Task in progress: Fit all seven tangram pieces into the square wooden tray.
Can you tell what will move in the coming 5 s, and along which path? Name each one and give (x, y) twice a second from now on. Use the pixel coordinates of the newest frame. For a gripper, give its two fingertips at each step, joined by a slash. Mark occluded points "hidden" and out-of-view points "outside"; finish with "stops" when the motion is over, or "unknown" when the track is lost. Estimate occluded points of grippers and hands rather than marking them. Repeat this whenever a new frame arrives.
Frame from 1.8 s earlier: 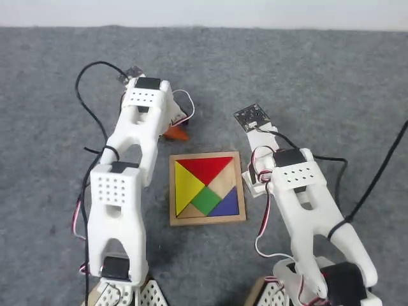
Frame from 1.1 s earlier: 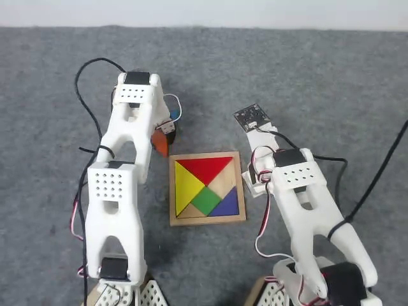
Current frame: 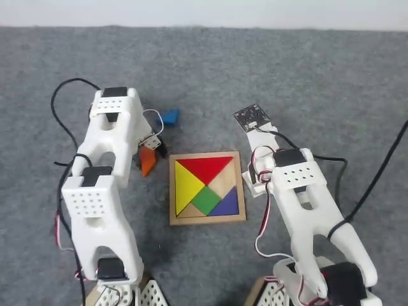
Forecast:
orange parallelogram piece: (147, 160) (146, 159) (143, 157) (169, 163) (195, 168) (220, 173) (224, 176) (224, 181) (227, 181) (230, 179) (232, 177)
left gripper: (138, 165)/(164, 155) (137, 159)/(155, 152) (135, 157)/(152, 152) (160, 162)/(178, 159) (186, 166)/(203, 166) (210, 170)/(227, 171) (215, 173)/(233, 173) (216, 177)/(234, 178) (204, 167)/(223, 168) (184, 147)/(201, 149) (169, 132)/(186, 135)
right gripper: (249, 173)/(258, 171) (249, 173)/(258, 171) (249, 173)/(258, 171) (263, 171)/(273, 169) (276, 169)/(287, 168) (288, 167)/(298, 167) stops

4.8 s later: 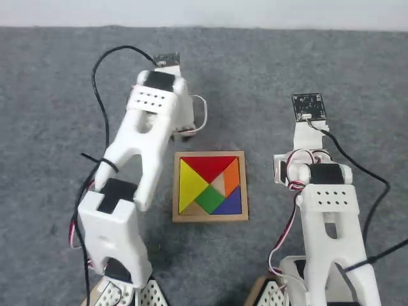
small light blue triangle piece: hidden hidden (170, 117) (169, 117) (165, 118) (167, 120) hidden hidden hidden (219, 190) (220, 186)
left gripper: (171, 136)/(188, 137) (165, 127)/(184, 131) (159, 119)/(180, 124) (157, 117)/(177, 123) (156, 117)/(171, 120) (160, 118)/(174, 119) (184, 151)/(198, 154) (207, 185)/(221, 189) (211, 186)/(225, 190) (212, 188)/(227, 191) (212, 186)/(231, 190)

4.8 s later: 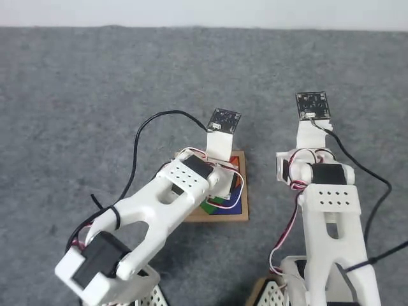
left gripper: (212, 187)/(228, 191) (211, 184)/(231, 188) (205, 180)/(226, 182) (205, 177)/(226, 178) (214, 176)/(235, 180) (218, 178)/(238, 185) (219, 180)/(240, 188) (219, 179)/(240, 188) (219, 179)/(240, 188) (218, 179)/(239, 188) (214, 180)/(235, 189)

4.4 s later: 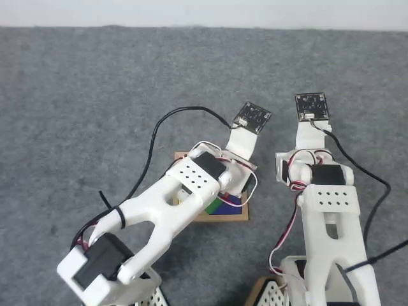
left gripper: (219, 179)/(240, 188) (215, 180)/(235, 188) (211, 181)/(231, 189) (208, 182)/(227, 189) (208, 182)/(227, 189) (208, 182)/(227, 189) (208, 182)/(227, 189) (208, 182)/(227, 189) (210, 182)/(229, 190) (213, 184)/(231, 192) (215, 185)/(234, 194)

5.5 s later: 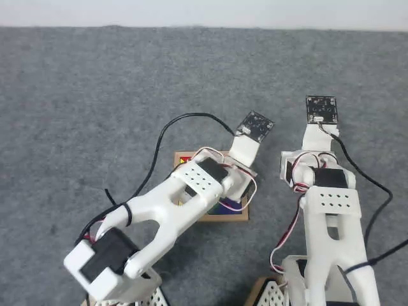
left gripper: (219, 183)/(239, 193) (210, 179)/(229, 185) (174, 163)/(189, 164) (138, 147)/(150, 143) (115, 167)/(125, 166) (116, 184)/(128, 184) stops
right gripper: (294, 166)/(305, 167) (294, 166)/(305, 167) (289, 166)/(300, 166) (285, 166)/(296, 166) (282, 182)/(293, 180) (280, 212)/(291, 210) stops

